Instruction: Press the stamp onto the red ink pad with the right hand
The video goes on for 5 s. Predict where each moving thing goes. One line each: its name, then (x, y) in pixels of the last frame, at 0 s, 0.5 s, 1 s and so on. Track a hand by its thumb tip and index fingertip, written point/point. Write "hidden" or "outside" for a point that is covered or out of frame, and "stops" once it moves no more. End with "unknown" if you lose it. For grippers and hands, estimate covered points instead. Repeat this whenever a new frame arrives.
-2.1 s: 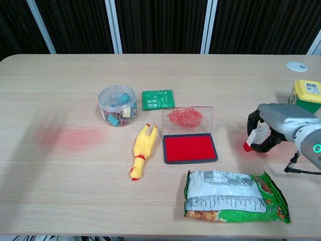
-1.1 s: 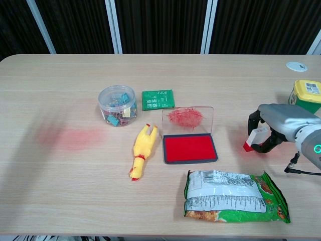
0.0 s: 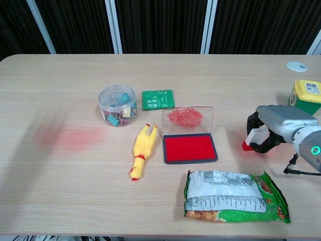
white stamp with red base: (255, 139) (252, 136) (242, 129) (216, 126) (196, 134) (189, 140) (184, 144) (182, 143) (182, 139) (183, 143) (187, 140)
five-fingered robot hand: (251, 145)/(250, 135) (248, 141)/(248, 131) (238, 134)/(237, 123) (212, 132)/(211, 121) (192, 140)/(191, 128) (184, 146)/(184, 134) (180, 150)/(179, 136) (179, 149)/(178, 135) (179, 145)/(178, 132) (180, 149)/(179, 135) (183, 145)/(182, 132)

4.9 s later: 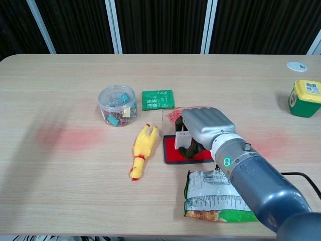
white stamp with red base: (183, 143) (201, 126) (234, 123) (239, 127) (241, 131) (245, 133) (246, 134) stops
five-fingered robot hand: (180, 149)/(179, 136) (197, 132)/(196, 119) (230, 129)/(230, 117) (235, 133)/(235, 121) (237, 135)/(238, 124) (241, 137)/(241, 126) (242, 139)/(242, 128) (243, 140)/(243, 128) (242, 141)/(243, 129) (242, 142)/(243, 129) (243, 144)/(242, 129)

